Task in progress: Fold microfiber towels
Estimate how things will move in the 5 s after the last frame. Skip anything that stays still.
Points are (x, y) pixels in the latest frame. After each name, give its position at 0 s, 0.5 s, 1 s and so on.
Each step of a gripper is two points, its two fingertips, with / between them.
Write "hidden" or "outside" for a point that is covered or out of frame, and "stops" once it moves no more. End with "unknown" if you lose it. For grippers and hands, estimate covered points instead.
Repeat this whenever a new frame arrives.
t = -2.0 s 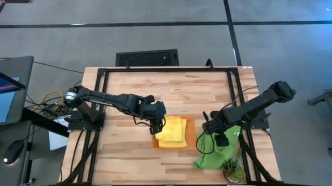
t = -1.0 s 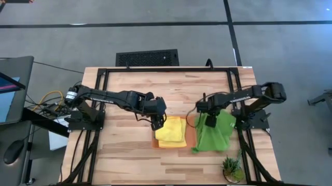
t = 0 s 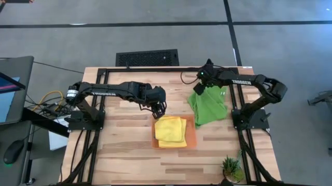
green microfiber towel: (209, 105) (209, 104) (209, 103) (209, 103) (209, 103) (209, 103) (209, 103) (207, 103) (202, 100) (192, 97) (189, 97)
robot's left gripper: (158, 101)/(161, 106) (168, 95)/(172, 98) (186, 99)/(189, 101) (185, 98)/(189, 99) (187, 101)/(191, 102) (188, 98)/(191, 100) (189, 96)/(190, 96) (190, 93)/(190, 93) (180, 84)/(180, 84) (174, 79)/(174, 79) (174, 81)/(174, 81)
robot's right gripper: (198, 86)/(204, 81) (198, 80)/(203, 73) (202, 73)/(207, 65) (203, 73)/(208, 67) (203, 74)/(208, 67) (203, 92)/(204, 84) (204, 96)/(205, 89) (206, 96)/(207, 88) (203, 94)/(204, 86) (194, 87)/(196, 80) (182, 83)/(182, 75)

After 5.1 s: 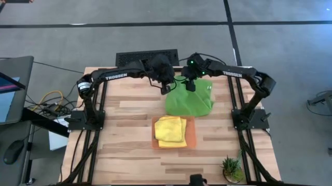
green microfiber towel: (189, 97) (189, 97) (187, 96) (175, 93) (174, 92) (172, 92) (169, 95) (167, 99) stops
robot's left gripper: (174, 82)/(174, 82) (172, 83)/(172, 83) (170, 76)/(170, 76) (165, 69)/(165, 69) (167, 72)/(167, 72) (167, 67)/(167, 67) (163, 73)/(163, 73) (154, 84)/(154, 84) (145, 88)/(145, 88) (148, 86)/(148, 86) (151, 87)/(151, 87)
robot's right gripper: (181, 83)/(181, 76) (179, 81)/(179, 73) (184, 88)/(184, 81) (190, 90)/(191, 83) (184, 79)/(185, 73) (183, 82)/(184, 75) (178, 82)/(178, 76) (169, 78)/(169, 73) (167, 80)/(167, 75) (160, 84)/(159, 77) (156, 88)/(154, 81)

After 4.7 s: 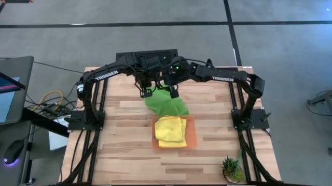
green microfiber towel: (166, 101) (166, 100) (166, 99) (164, 99) (163, 98) (158, 92) (152, 85) (147, 79) (142, 74) (145, 77) (146, 79)
robot's left gripper: (148, 85)/(148, 85) (153, 87)/(153, 87) (157, 83)/(157, 83) (158, 77)/(158, 77) (157, 75)/(157, 75) (152, 69)/(152, 69) (145, 62)/(145, 62) (137, 53)/(137, 53) (136, 49)/(136, 49) (140, 51)/(140, 51) (144, 57)/(144, 57)
robot's right gripper: (158, 89)/(156, 82) (155, 88)/(153, 82) (155, 89)/(153, 82) (155, 88)/(154, 82) (156, 88)/(154, 82) (156, 88)/(154, 82) (156, 88)/(154, 82) (157, 89)/(155, 83) (156, 88)/(154, 82) (154, 85)/(153, 79) (155, 84)/(154, 77)

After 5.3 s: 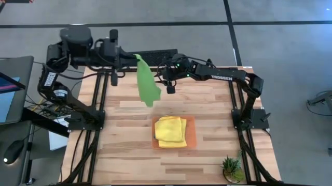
green microfiber towel: (147, 82) (145, 85) (143, 88) (142, 90) (142, 92) (142, 94) (143, 95) (142, 96) (142, 95) (143, 95) (147, 97)
robot's left gripper: (141, 59)/(141, 59) (136, 64)/(136, 64) (136, 69)/(136, 69) (135, 71)/(135, 71) (135, 72)/(135, 72) (136, 71)/(136, 71) (135, 75)/(135, 75) (135, 75)/(135, 75) (134, 75)/(134, 75) (138, 76)/(138, 76) (139, 76)/(139, 76)
robot's right gripper: (155, 82)/(154, 76) (154, 83)/(153, 79) (152, 88)/(150, 81) (153, 89)/(151, 82) (152, 93)/(150, 87) (151, 94)/(149, 88) (151, 94)/(148, 88) (151, 93)/(148, 87) (151, 95)/(148, 88) (151, 96)/(148, 89) (149, 94)/(149, 94)

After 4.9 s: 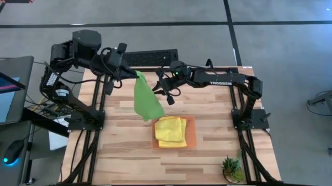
green microfiber towel: (147, 98) (146, 95) (151, 85) (159, 76) (163, 71) (164, 75) (167, 90) (168, 98) (168, 100) (168, 102) (167, 103)
robot's left gripper: (139, 76)/(139, 76) (137, 77)/(137, 77) (132, 74)/(132, 74) (134, 68)/(134, 68) (139, 58)/(139, 58) (138, 67)/(138, 67) (141, 91)/(141, 91) (141, 106)/(141, 106) (145, 115)/(145, 115) (142, 108)/(142, 108) (142, 107)/(142, 107)
robot's right gripper: (150, 95)/(149, 93) (152, 86)/(152, 86) (166, 72)/(166, 72) (181, 61)/(181, 61) (186, 54)/(186, 54) (187, 67)/(187, 67) (194, 86)/(194, 86) (194, 98)/(194, 98) (197, 108)/(197, 108) (191, 96)/(191, 96) (187, 92)/(187, 92)

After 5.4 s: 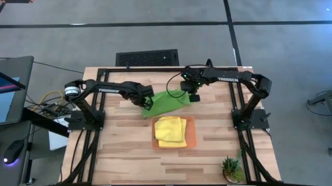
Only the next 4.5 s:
robot's left gripper: (141, 104)/(141, 104) (140, 101)/(143, 103) (143, 91)/(146, 94) (142, 88)/(145, 90) (142, 88)/(145, 91) (142, 88)/(145, 91) (142, 88)/(145, 91) (142, 88)/(145, 91) (141, 88)/(145, 91) (140, 100)/(143, 103)
robot's right gripper: (187, 92)/(187, 90) (188, 94)/(187, 88) (183, 106)/(180, 100) (179, 106)/(178, 100) (181, 108)/(179, 102) (185, 99)/(185, 97) (190, 89)/(190, 89) (188, 81)/(188, 80) (187, 83)/(187, 80) (185, 87)/(186, 81)

